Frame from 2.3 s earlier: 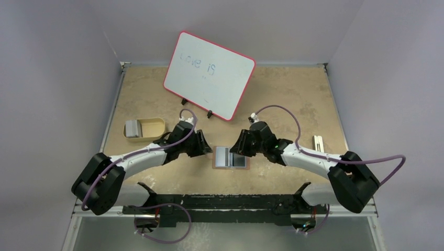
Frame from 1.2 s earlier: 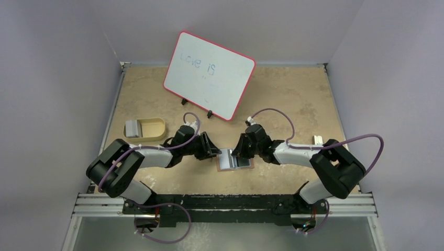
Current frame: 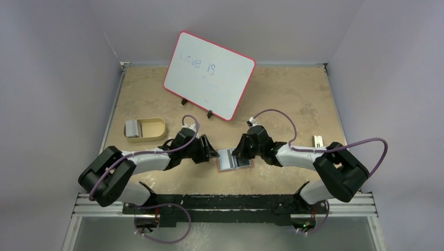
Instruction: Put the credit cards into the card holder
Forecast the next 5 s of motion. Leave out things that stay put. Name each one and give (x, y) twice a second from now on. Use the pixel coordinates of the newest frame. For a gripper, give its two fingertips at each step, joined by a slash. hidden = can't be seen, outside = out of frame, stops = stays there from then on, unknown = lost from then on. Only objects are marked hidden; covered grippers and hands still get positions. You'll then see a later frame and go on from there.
robot's left gripper: (212, 158)/(218, 155) (218, 156)/(218, 156) (220, 151)/(220, 151) (220, 151)/(220, 151) (220, 151)/(220, 151) (220, 150)/(221, 150) (220, 151)/(220, 151) (220, 151)/(220, 151) (219, 151)/(220, 151) (216, 149)/(217, 149) (207, 141)/(213, 141)
robot's right gripper: (232, 154)/(233, 154) (232, 154)/(236, 155) (227, 154)/(235, 155) (228, 155)/(236, 156) (231, 153)/(237, 153) (227, 151)/(234, 151) (228, 154)/(233, 154) (231, 153)/(240, 153) (235, 151)/(247, 150) (239, 150)/(250, 150) (243, 150)/(251, 150)

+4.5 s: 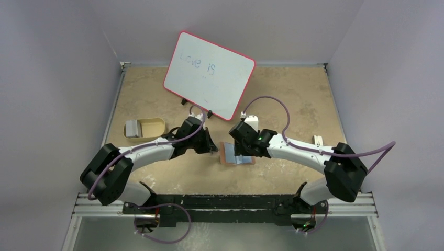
grey credit card with black stripe: (133, 128) (133, 128) hidden hidden (135, 129) (135, 129) (133, 129) (131, 129) (130, 130) (146, 127) (189, 120)
robot's left gripper: (217, 149)/(217, 149) (208, 143)/(213, 142) (185, 123)/(194, 122) (145, 120)/(154, 117) (130, 126)/(141, 123) (127, 128)/(138, 127) (128, 130)/(138, 129) (130, 125)/(135, 125) (137, 124)/(137, 124) (154, 112)/(155, 112) (187, 105)/(187, 105)
robot's right gripper: (239, 150)/(250, 150) (242, 150)/(250, 150) (241, 147)/(250, 147) (231, 146)/(239, 145) (228, 146)/(236, 145) (229, 146)/(237, 145) (229, 147)/(238, 145) (230, 147)/(238, 145) (230, 146)/(239, 145) (240, 139)/(248, 139) (243, 139)/(251, 140)

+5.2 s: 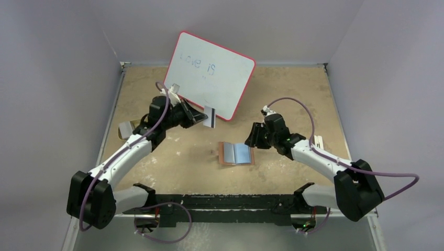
grey credit card with black stripe: (209, 116) (226, 139) (230, 150) (229, 153) (229, 153) (229, 153) (231, 153) stops
robot's left gripper: (207, 117)/(207, 116) (227, 139)/(227, 139) (229, 147)/(229, 147) (227, 151)/(228, 151) (227, 150)/(228, 149) (227, 152)/(228, 151) (229, 152)/(229, 152) (233, 152)/(233, 152) (231, 148)/(236, 146) (230, 151)/(234, 150) (227, 149)/(234, 148)
robot's right gripper: (246, 142)/(253, 143) (247, 149)/(253, 150) (247, 150)/(252, 151) (246, 150)/(251, 151) (246, 150)/(250, 151) (246, 150)/(250, 151) (245, 150)/(249, 151) (245, 152)/(248, 153) (247, 156)/(250, 157) (250, 155)/(253, 157) (250, 155)/(254, 156)

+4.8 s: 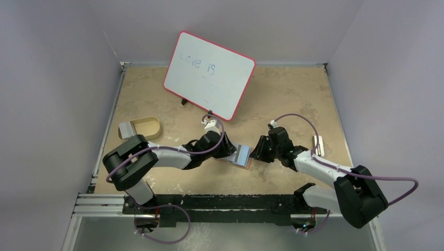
robot's left gripper: (229, 150)/(235, 148) (229, 150)/(235, 149) (236, 149)/(242, 149) (229, 147)/(237, 146) (206, 141)/(217, 139) (212, 145)/(213, 145) (217, 149)/(218, 149) (222, 149)/(223, 149) (221, 148)/(223, 147) (212, 148)/(214, 147) (216, 152)/(217, 151)
robot's right gripper: (250, 155)/(254, 157) (251, 156)/(254, 157) (249, 152)/(252, 153) (251, 153)/(253, 154) (245, 150)/(253, 153) (241, 150)/(250, 154) (237, 146)/(245, 149) (233, 145)/(238, 148) (231, 146)/(233, 146) (228, 149)/(230, 149) (228, 148)/(230, 149)

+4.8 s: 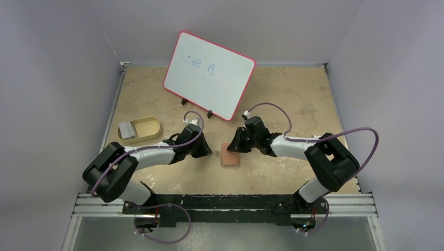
robot's left gripper: (210, 152)/(212, 152) (218, 149)/(220, 149) (220, 148)/(221, 148) (215, 148)/(219, 147) (216, 150)/(220, 150) (218, 150)/(219, 150) (220, 149)/(220, 149) (225, 148)/(226, 148) (229, 149)/(230, 149) stops

